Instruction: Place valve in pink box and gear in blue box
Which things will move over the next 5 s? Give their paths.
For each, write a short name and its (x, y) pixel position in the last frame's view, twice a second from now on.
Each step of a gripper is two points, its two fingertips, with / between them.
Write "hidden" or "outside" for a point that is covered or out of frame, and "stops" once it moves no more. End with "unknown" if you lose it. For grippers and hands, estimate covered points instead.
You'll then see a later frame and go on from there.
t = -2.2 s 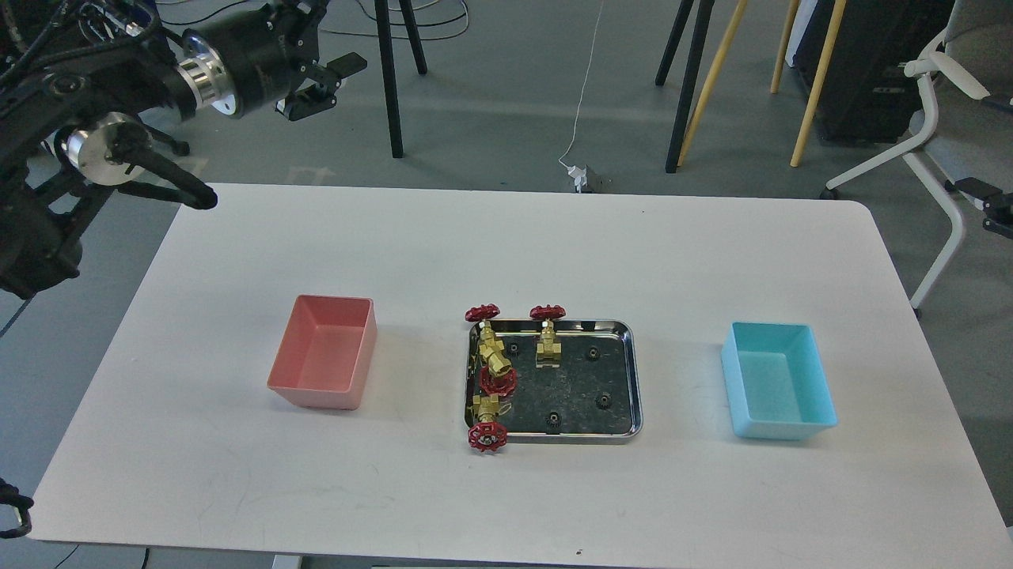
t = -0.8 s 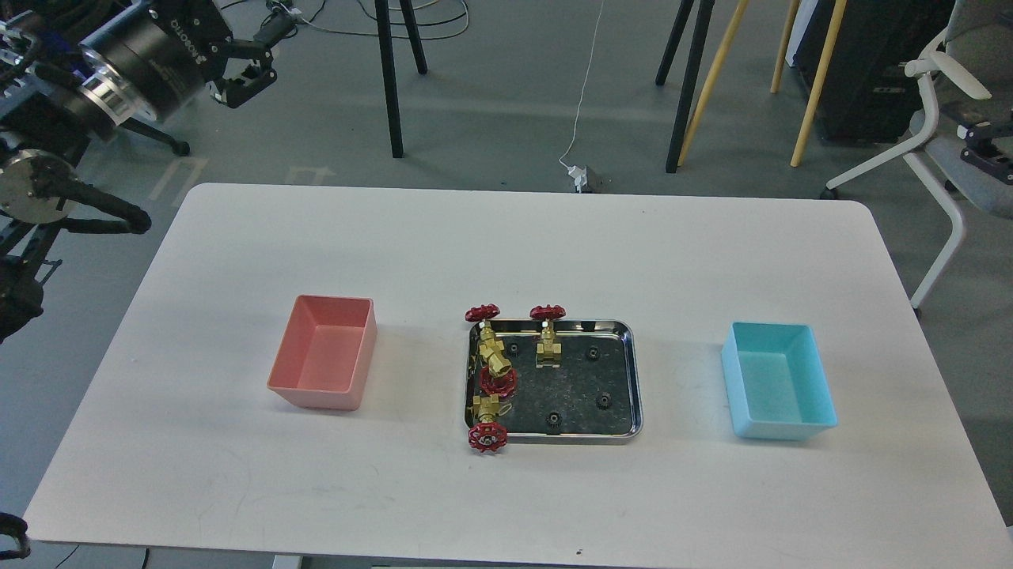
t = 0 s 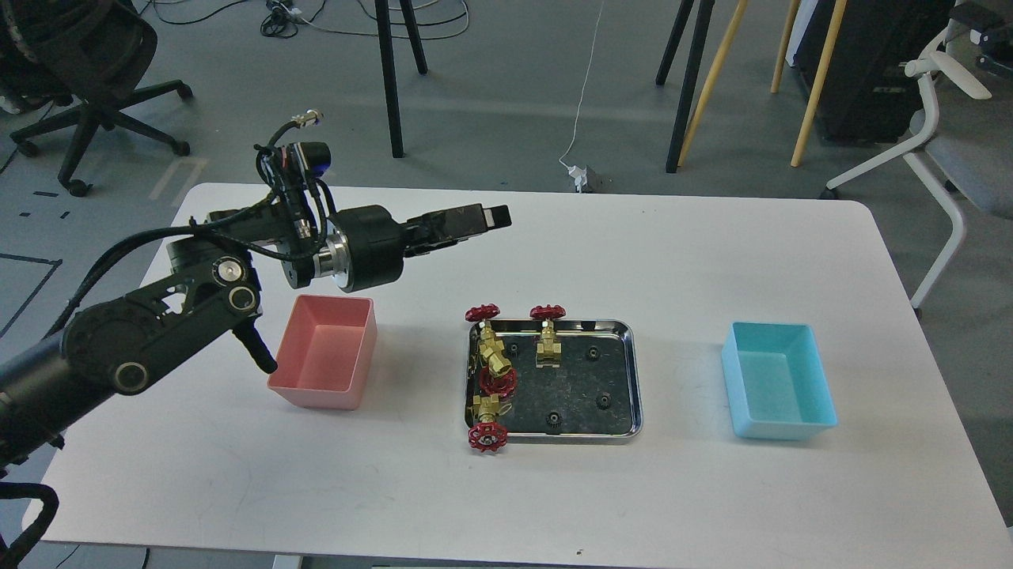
brass valve with red handwheel: (497, 375) (497, 375) (497, 375) (497, 375) (498, 373) (472, 353) (400, 304) (320, 323) (322, 341) (328, 351) (328, 351)
robot's left gripper: (498, 226)/(458, 240) (530, 331)/(487, 303) (517, 367)/(477, 336) (522, 373)/(487, 342) (505, 361)/(489, 347) (507, 346)/(497, 338) (393, 281)/(382, 277) (306, 305)/(294, 302) (328, 326)/(295, 319) (288, 232)/(245, 250) outside/(174, 1)
robot's right gripper: outside/(955, 3) outside outside outside/(960, 6) outside/(959, 6) outside/(970, 10) outside/(970, 14) outside/(981, 11) outside/(982, 8) outside/(952, 7) (721, 79)/(761, 113)

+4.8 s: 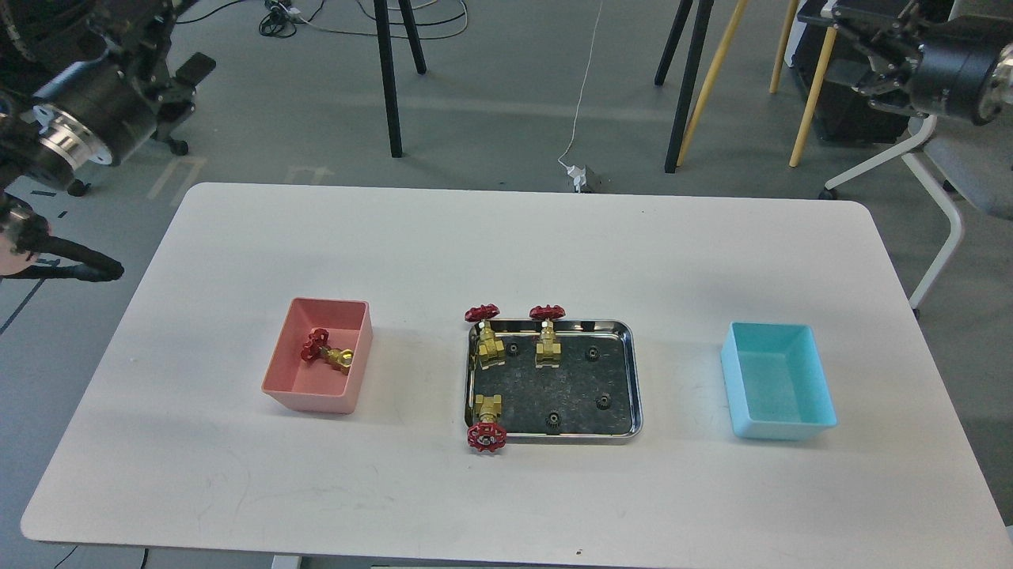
small black gear: (603, 400) (603, 400) (603, 400) hidden hidden hidden hidden hidden (611, 344) (749, 332) (771, 362)
robot's left gripper: (201, 20)/(210, 85) outside outside outside outside outside outside outside outside outside outside
robot's right gripper: (808, 4)/(831, 61) (610, 255)/(660, 241) (591, 388)/(628, 345) (583, 408)/(616, 363) (588, 417)/(616, 378) (583, 419)/(605, 387) (586, 414)/(602, 391) (592, 402)/(597, 394) (591, 320)/(596, 315) (760, 336)/(766, 332) (753, 362)/(799, 342)

